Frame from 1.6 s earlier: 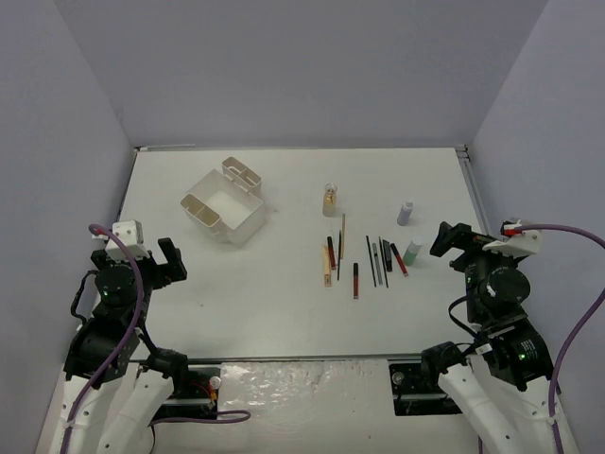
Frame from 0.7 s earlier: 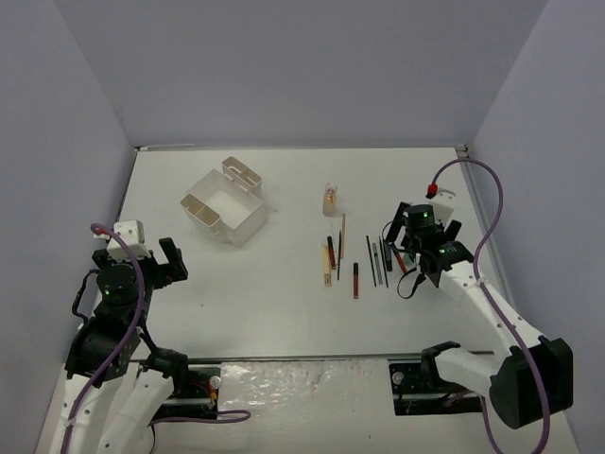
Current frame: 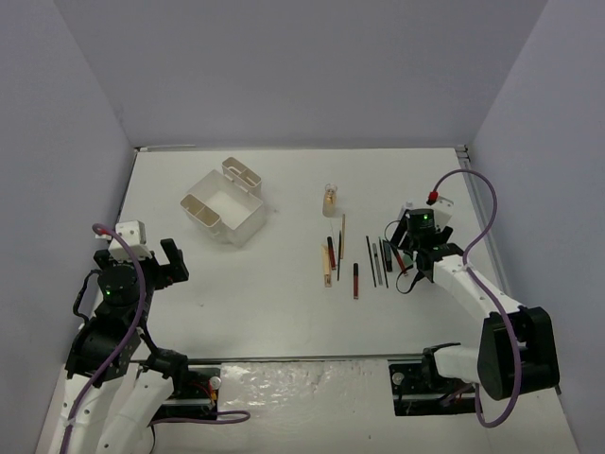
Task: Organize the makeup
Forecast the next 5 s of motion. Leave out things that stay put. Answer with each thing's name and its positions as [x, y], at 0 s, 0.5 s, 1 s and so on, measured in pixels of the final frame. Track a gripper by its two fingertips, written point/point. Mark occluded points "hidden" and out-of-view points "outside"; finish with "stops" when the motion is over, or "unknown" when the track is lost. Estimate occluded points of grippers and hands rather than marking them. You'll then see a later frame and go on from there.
green bottle with white cap: [412, 252] hidden hidden hidden [267, 252] [267, 252] [267, 252] [267, 252] [258, 229] [233, 184] [217, 189]
robot's left gripper: [137, 257]/[179, 250] [137, 257]/[179, 249] [137, 256]/[179, 249] [139, 256]/[181, 249] [147, 253]/[188, 248] [184, 236]/[221, 239] [238, 230]/[273, 240] [255, 239]/[279, 246] [262, 239]/[271, 242] [210, 163]/[221, 163] [215, 184]/[224, 185]
robot's right gripper: [402, 238]/[425, 248] [410, 241]/[420, 245] [352, 210]/[363, 209] [271, 243]/[278, 236] [258, 249]/[266, 240] [257, 242]/[281, 216] [344, 232]/[383, 217] [374, 236]/[415, 228] [377, 238]/[418, 230] stops

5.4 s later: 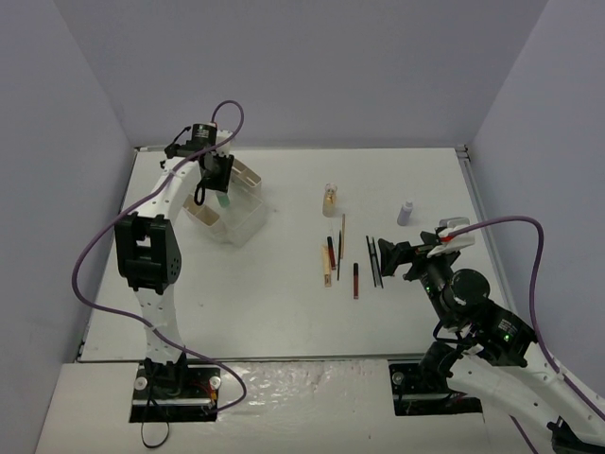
amber bottle with clear cap: [330, 201] [330, 201] [330, 201] [330, 201] [330, 201] [330, 201] [330, 201] [330, 201] [327, 198] [292, 183] [227, 193]
robot's left gripper: [217, 189]/[226, 191] [216, 193]/[224, 194] [209, 194]/[229, 197] [195, 174]/[227, 177] [275, 177]/[310, 184] [310, 183]/[342, 192] [316, 192]/[340, 199] [325, 189]/[337, 193] [322, 191]/[332, 194] [281, 163]/[293, 165] [216, 174]/[228, 174]

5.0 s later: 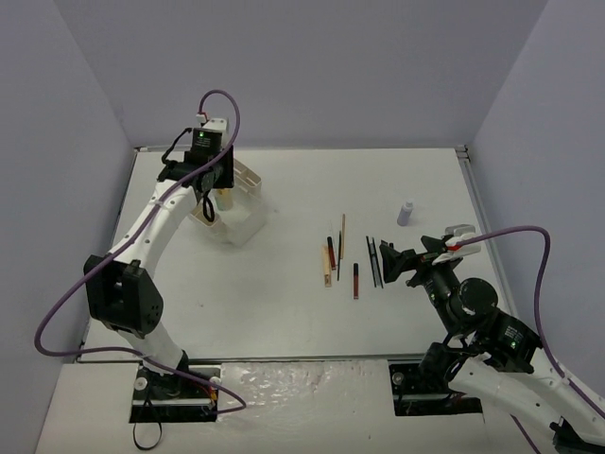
amber bottle with clear cap: [223, 194] [231, 197] [234, 201] stops
robot's left gripper: [216, 177]/[227, 178] [223, 183]/[234, 184] [226, 191]/[237, 192] [225, 190]/[237, 191] [218, 194]/[236, 195] [189, 182]/[222, 182] [165, 228]/[205, 227] [164, 246]/[203, 245] stops
robot's right gripper: [381, 244]/[420, 236] [379, 245]/[419, 236] [378, 245]/[418, 236] [378, 245]/[417, 236] [379, 244]/[419, 236] [374, 228]/[416, 227] [393, 209]/[429, 214] [392, 215]/[420, 220] [393, 215]/[414, 217] [398, 208]/[413, 210] [399, 207]/[408, 208]

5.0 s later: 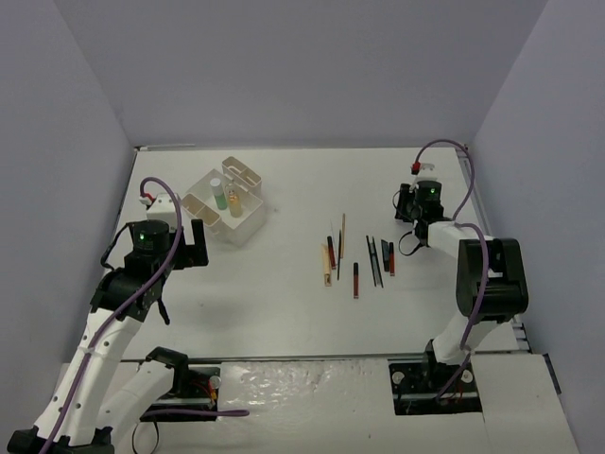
small lavender bottle: hidden [316, 216] [261, 260] [261, 261] [261, 261] [261, 261] [261, 261] [261, 261] [261, 261] [256, 248] [234, 204]
robot's left gripper: [161, 246]/[201, 245] [161, 246]/[201, 245] [162, 246]/[202, 245] [168, 247]/[207, 247] [183, 229]/[222, 229] [228, 239]/[263, 244] [244, 249]/[273, 252] [247, 256]/[268, 258] [254, 257]/[265, 257] [254, 239]/[264, 239] [222, 187]/[232, 187]
robot's right gripper: [399, 207]/[408, 208] [304, 211]/[313, 205] [257, 262]/[263, 254] [252, 266]/[263, 251] [257, 255]/[279, 227] [332, 229]/[370, 214] [361, 237]/[401, 227] [363, 238]/[403, 229] stops

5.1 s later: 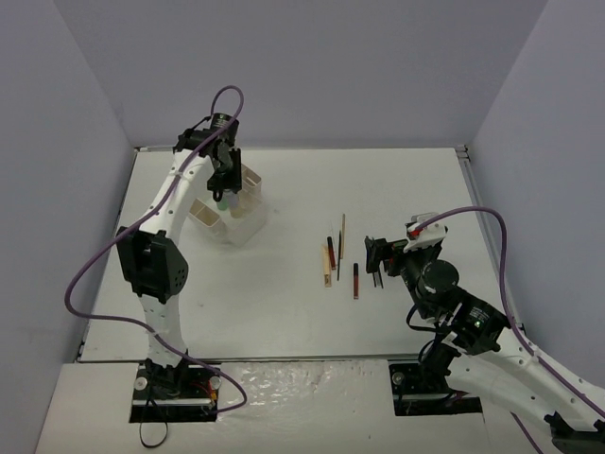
small lavender bottle: [232, 198] [233, 212] [233, 217] [233, 219] [233, 219] [233, 219] [233, 219] [233, 219] [233, 219] [233, 219] hidden
robot's left gripper: [225, 193]/[235, 192] [229, 213]/[239, 213] [230, 217]/[239, 217] [228, 217]/[243, 217] [223, 206]/[243, 206] [206, 187]/[236, 184] [160, 224]/[202, 219] [164, 252]/[204, 248] [165, 252]/[204, 248] [191, 238]/[227, 235] [251, 220]/[283, 219]
robot's right gripper: [366, 239]/[406, 230] [367, 239]/[407, 230] [366, 240]/[406, 231] [365, 240]/[406, 232] [366, 241]/[407, 232] [361, 241]/[401, 232] [337, 257]/[373, 251] [345, 272]/[373, 272] [349, 279]/[359, 279] [344, 272]/[348, 272] [303, 253]/[307, 250]

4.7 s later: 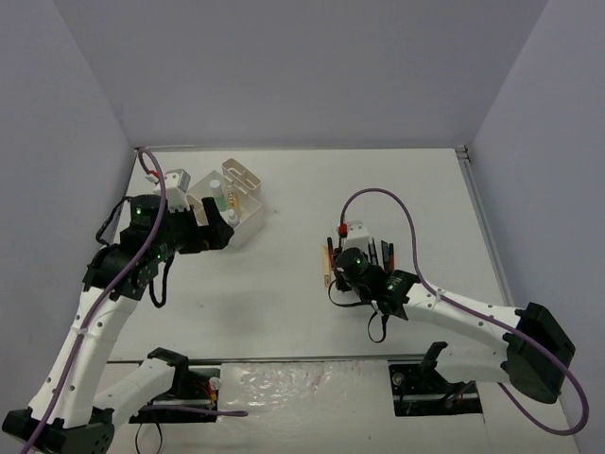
red lip gloss with black cap: hidden [298, 244] [297, 243] [296, 240] [282, 228] [247, 181] [229, 155] [231, 159] [235, 170] stops
robot's left gripper: [198, 232]/[233, 230] [254, 220]/[284, 219] [278, 229]/[299, 228] [292, 228]/[298, 228] [287, 226]/[291, 225] [236, 167]/[240, 167] [220, 132]/[224, 132] [230, 152]/[234, 152] [216, 157]/[241, 154] [187, 148]/[225, 142] [181, 231]/[218, 228]
robot's right gripper: [337, 269]/[341, 268] [302, 251]/[305, 248] [295, 243]/[299, 240] [293, 240]/[297, 237] [280, 244]/[306, 224] [300, 244]/[336, 227] [321, 251]/[358, 238] [328, 253]/[365, 242] [340, 255]/[369, 250] [389, 249]/[411, 256] [393, 265]/[406, 269]

